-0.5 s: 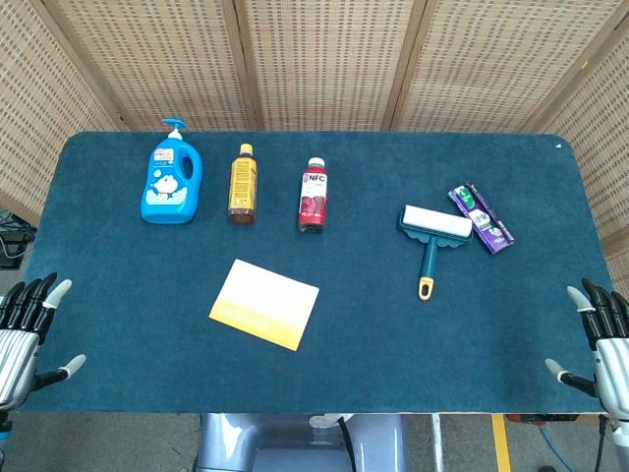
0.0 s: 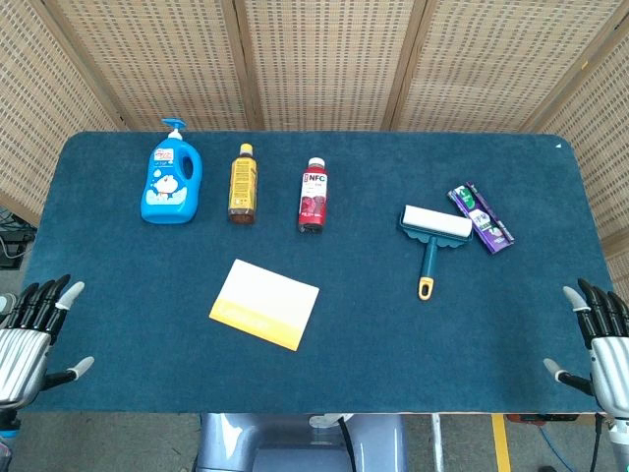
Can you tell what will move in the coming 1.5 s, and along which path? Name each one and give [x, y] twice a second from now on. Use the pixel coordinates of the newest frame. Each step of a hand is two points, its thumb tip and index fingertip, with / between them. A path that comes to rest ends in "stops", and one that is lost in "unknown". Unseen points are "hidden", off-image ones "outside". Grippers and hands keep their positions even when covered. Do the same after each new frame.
left robot hand: [92, 359]/[83, 283] [184, 339]/[201, 295] [226, 332]/[250, 305] [236, 332]/[258, 308]

